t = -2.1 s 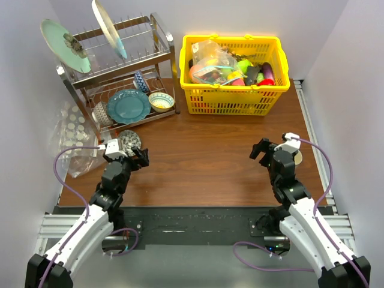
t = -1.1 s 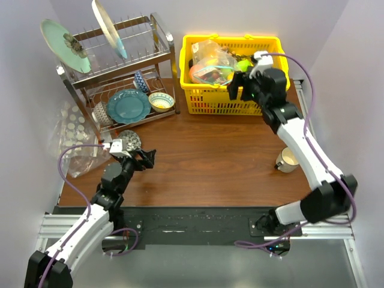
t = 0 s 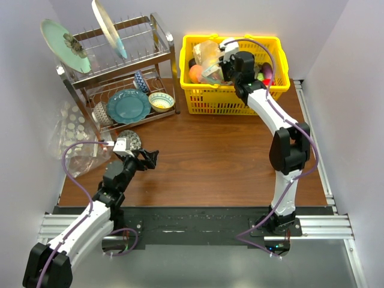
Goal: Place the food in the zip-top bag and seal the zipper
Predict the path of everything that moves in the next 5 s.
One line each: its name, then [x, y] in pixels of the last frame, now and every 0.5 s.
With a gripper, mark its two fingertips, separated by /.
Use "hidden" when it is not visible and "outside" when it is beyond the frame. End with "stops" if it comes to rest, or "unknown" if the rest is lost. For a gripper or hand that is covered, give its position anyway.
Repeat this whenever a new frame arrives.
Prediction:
clear zip-top bag with blue zipper: [214, 64] [214, 64] [213, 63] [212, 63] [213, 56] [210, 83] [213, 121] [216, 129] [218, 130] [191, 138] [163, 134]
robot's left gripper: [140, 150]/[157, 150] [140, 150]/[157, 150] [140, 149]/[157, 150] [141, 149]/[158, 151] [142, 150]/[158, 151] [152, 149]/[166, 154] [174, 137]/[182, 149] [200, 124]/[215, 132] [206, 125]/[206, 125] [179, 130]/[179, 130] [155, 135]/[155, 135]
robot's right gripper: [222, 68]/[225, 66] [219, 58]/[233, 52] [214, 76]/[229, 64] [215, 64]/[224, 57] [220, 58]/[220, 57] [221, 81]/[221, 81] [218, 122]/[218, 122] [220, 129]/[220, 129] [222, 130]/[222, 130] [207, 133]/[219, 140] [208, 130]/[222, 136]

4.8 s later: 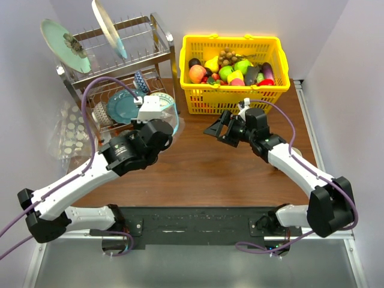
clear zip-top bag with blue zipper: [164, 126] [162, 145] [165, 151] [167, 151] [167, 151] [166, 150] [166, 150] [172, 147] [186, 141] [205, 138] [218, 138]
pink toy peach: [238, 84] [238, 84] [238, 84] [238, 84] [238, 84] hidden [238, 79] [232, 87] [223, 101] [226, 112] [228, 118]
robot's left gripper: [148, 126]/[148, 126] [168, 150]/[168, 150] [173, 149]/[173, 149] [175, 149]/[175, 149] [173, 149]/[173, 149] [171, 149]/[171, 149] [170, 149]/[170, 149] [170, 148]/[170, 148] [187, 135]/[187, 135] [205, 133]/[205, 133] [215, 128]/[215, 128]
robot's right gripper: [205, 131]/[218, 138] [215, 126]/[231, 128] [224, 82]/[247, 83] [231, 64]/[252, 65] [231, 80]/[251, 81] [228, 83]/[242, 84] [231, 72]/[244, 74] [230, 56]/[244, 59] [210, 91]/[219, 95] [215, 98]/[222, 98] [219, 104]/[226, 103]

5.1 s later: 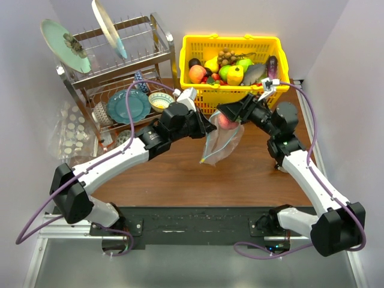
clear zip-top bag with blue zipper: [221, 138] [220, 137] [216, 136] [213, 136] [222, 137] [232, 139] [218, 138] [185, 133] [177, 140] [180, 142] [180, 143]
pink toy peach: [228, 119] [224, 134] [219, 135] [216, 136] [224, 142] [234, 149] [216, 148] [175, 139] [168, 147] stops
robot's left gripper: [216, 128]/[216, 128] [217, 128]/[217, 128] [213, 128]/[213, 128] [212, 126]/[212, 126] [217, 132]/[217, 132] [198, 117]/[198, 117] [199, 132]/[199, 132] [174, 121]/[174, 121] [170, 131]/[170, 131] [174, 133]/[174, 133] [175, 133]/[175, 133]
robot's right gripper: [218, 106]/[226, 105] [221, 106]/[235, 108] [234, 125]/[245, 126] [233, 137]/[238, 137] [247, 115]/[247, 115] [233, 132]/[233, 132] [224, 123]/[232, 124] [222, 118]/[239, 121] [225, 95]/[243, 99] [226, 62]/[247, 65] [226, 77]/[244, 79]

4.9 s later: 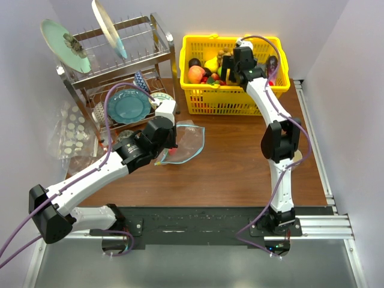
clear zip-top bag with blue zipper: [180, 143] [180, 143] [181, 143] [185, 142] [189, 142] [193, 141] [192, 142] [192, 142] [205, 140] [192, 135] [186, 137]
pink toy peach: [170, 149] [170, 149] [172, 149] [176, 148] [181, 147] [175, 145] [175, 146] [174, 146] hidden hidden [183, 150]
yellow toy bell pepper: [234, 77] [235, 76] [228, 66] [211, 110] [203, 135] [199, 142] [196, 145] [194, 147] [204, 151] [182, 147] [182, 153]
robot's left gripper: [175, 133]/[175, 133] [176, 134]/[176, 134] [177, 134]/[177, 134] [180, 130]/[180, 130] [186, 130]/[186, 130] [191, 130]/[191, 130] [191, 130]/[191, 130] [191, 130]/[191, 130] [195, 136]/[195, 136] [186, 126]/[186, 126] [170, 130]/[170, 130]
robot's right gripper: [225, 76]/[244, 77] [230, 75]/[245, 76] [223, 72]/[238, 70] [205, 121]/[213, 117] [201, 141]/[209, 136] [200, 137]/[213, 133] [212, 139]/[223, 137] [217, 150]/[220, 150] [222, 108]/[222, 108] [216, 133]/[219, 133] [210, 124]/[221, 123]

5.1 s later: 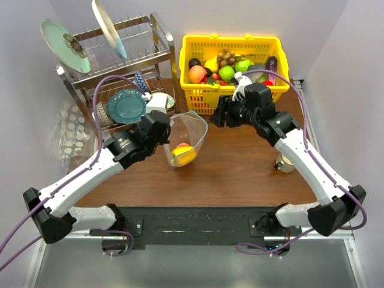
clear zip-top bag with blue zipper: [185, 138] [164, 137] [175, 147] [177, 149] [176, 148] [176, 148] [176, 148] [176, 148] [176, 148] [177, 148] [180, 148]
yellow toy bell pepper: [184, 155] [150, 150] [163, 158] [166, 160] [166, 160] [166, 160] [166, 160] [166, 159] stops
gray toy fish: [254, 74] hidden [254, 74] [254, 74] [254, 74] [253, 74] [251, 70] [247, 56] [237, 64] [224, 110] [217, 146]
robot's left gripper: [163, 129]/[163, 129] [156, 123]/[156, 123] [169, 139]/[169, 139] [169, 137]/[169, 137] [170, 138]/[170, 138] [171, 138]/[171, 138] [172, 138]/[172, 138] [173, 138]/[173, 138] [171, 137]/[171, 137] [172, 137]/[172, 137] [175, 137]/[175, 137]
robot's right gripper: [211, 118]/[223, 117] [225, 91]/[238, 92] [236, 66]/[252, 69] [237, 68]/[255, 73] [238, 66]/[256, 70] [244, 69]/[263, 72] [256, 69]/[257, 69] [251, 47]/[251, 47] [238, 58]/[239, 58] [232, 104]/[232, 104] [225, 138]/[225, 138]

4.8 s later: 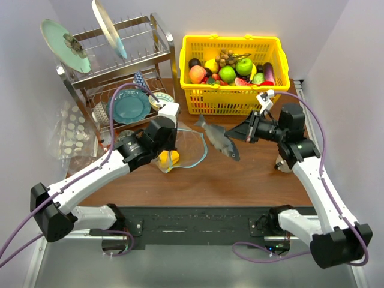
clear zip-top bag with blue zipper: [179, 148] [180, 148] [182, 149] [187, 151] [187, 152] [185, 151] [184, 151] [184, 151] [186, 149] [188, 144] [180, 148]
yellow toy bell pepper: [169, 158] [169, 158] [170, 158] [176, 160] [176, 158] [176, 156] [174, 156] [174, 157] [177, 157] [180, 160] [165, 163]
gray toy fish: [219, 139] [213, 160] [205, 153] [194, 154] [195, 156] [194, 158] [193, 159] [193, 159] [193, 157] [189, 152] [172, 157]
robot's left gripper: [174, 137]/[174, 137] [175, 137]/[175, 137] [181, 138]/[181, 138] [189, 138]/[189, 138] [186, 134]/[186, 134] [184, 129]/[184, 129] [183, 130]/[183, 130] [182, 130]/[182, 130] [182, 130]/[182, 130] [181, 130]/[181, 130] [176, 137]/[176, 137]
robot's right gripper: [226, 133]/[226, 133] [218, 156]/[218, 156] [210, 146]/[210, 146] [193, 133]/[200, 139] [203, 135]/[213, 136] [209, 159]/[218, 159] [211, 164]/[221, 163] [209, 165]/[217, 162] [207, 164]/[209, 163] [206, 125]/[206, 125] [199, 143]/[209, 141]

